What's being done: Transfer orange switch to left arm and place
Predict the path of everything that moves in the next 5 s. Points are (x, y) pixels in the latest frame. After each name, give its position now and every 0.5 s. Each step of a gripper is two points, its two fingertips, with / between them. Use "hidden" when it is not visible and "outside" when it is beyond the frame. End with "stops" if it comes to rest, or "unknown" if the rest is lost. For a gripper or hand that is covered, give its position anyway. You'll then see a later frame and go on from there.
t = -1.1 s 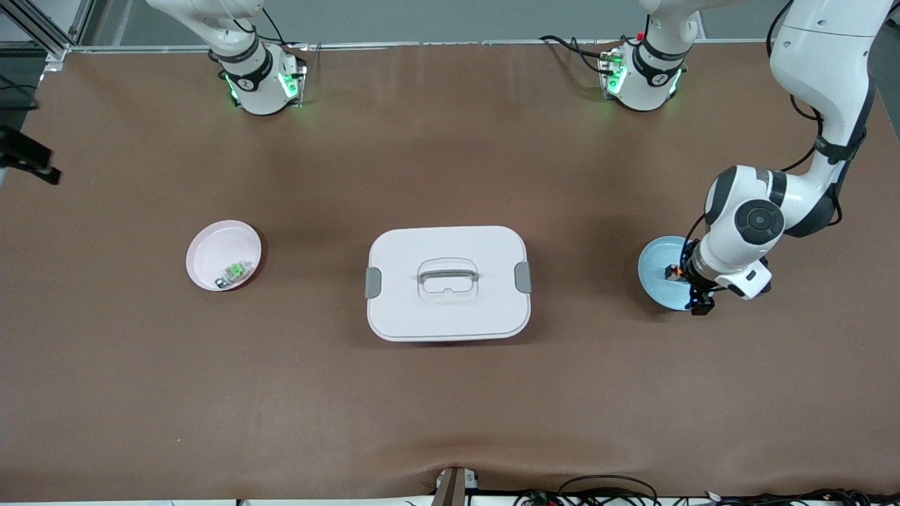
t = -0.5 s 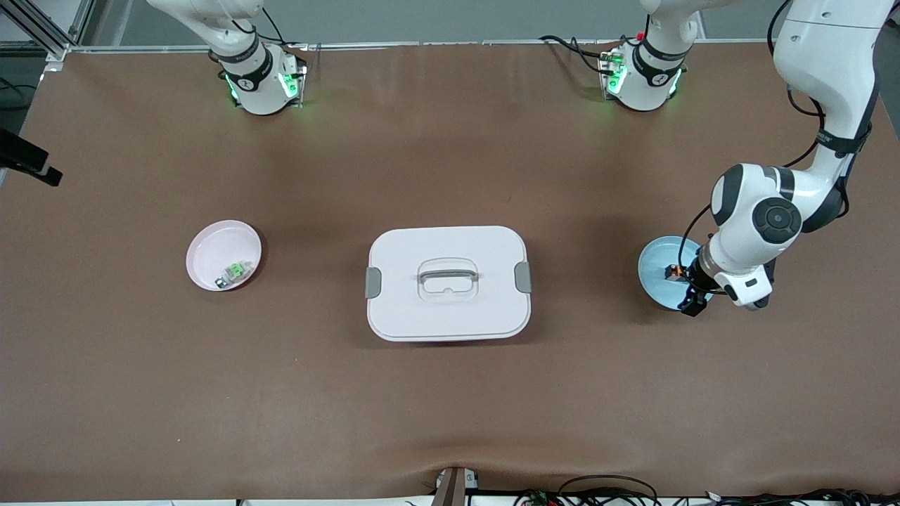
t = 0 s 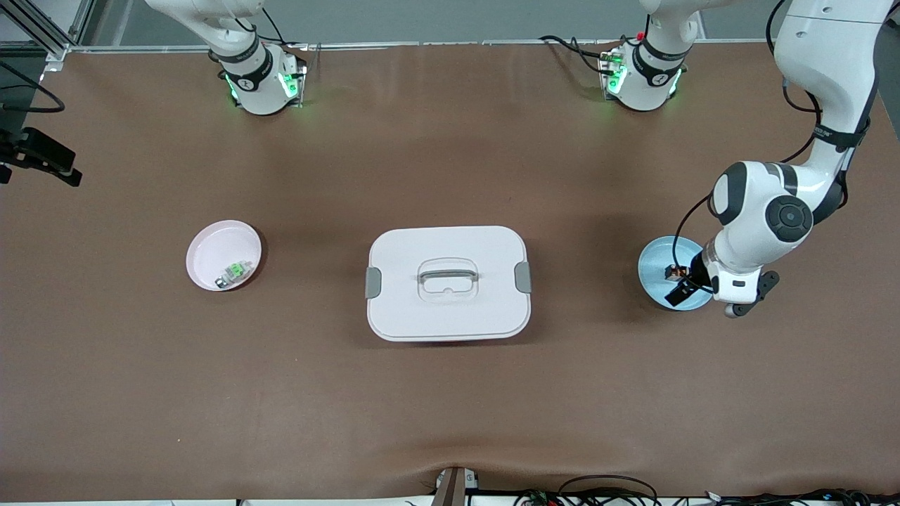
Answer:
robot's left gripper: (670, 299)/(696, 276) (664, 291)/(698, 283) (670, 284)/(708, 279) (706, 274)/(748, 268) (739, 254)/(787, 248) (749, 246)/(800, 240) (766, 231)/(819, 227) (765, 231)/(818, 227) (762, 230)/(816, 227) (763, 230)/(817, 227) (768, 224)/(823, 220)
robot's right gripper: (12, 178)/(77, 181) outside/(49, 177) (20, 176)/(83, 179) (11, 175)/(72, 179) (14, 175)/(74, 178) (15, 174)/(76, 177) (13, 168)/(74, 172) (9, 169)/(70, 171) (14, 171)/(75, 172) stops

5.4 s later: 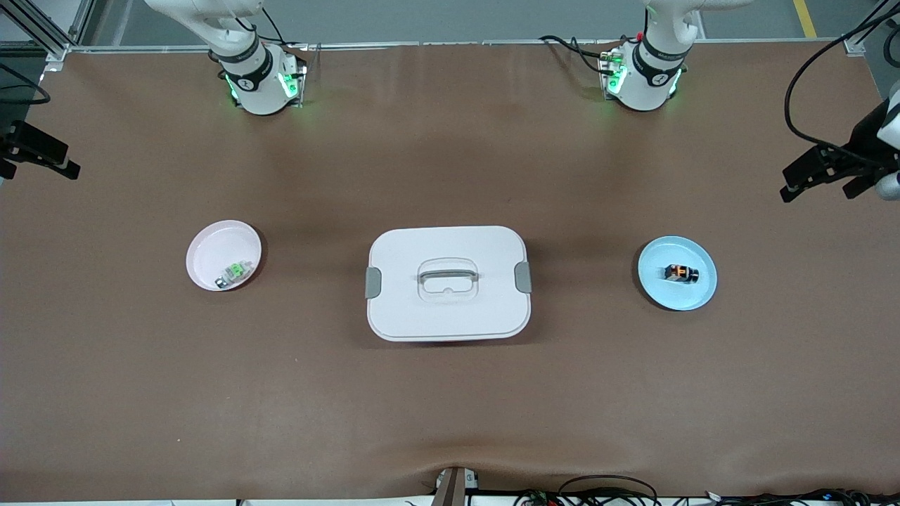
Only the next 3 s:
robot's left gripper: (786, 199)/(844, 195) (795, 176)/(857, 174) (792, 176)/(854, 174) (790, 176)/(852, 174) (790, 176)/(852, 174) (779, 170)/(840, 169) (768, 170)/(827, 168)

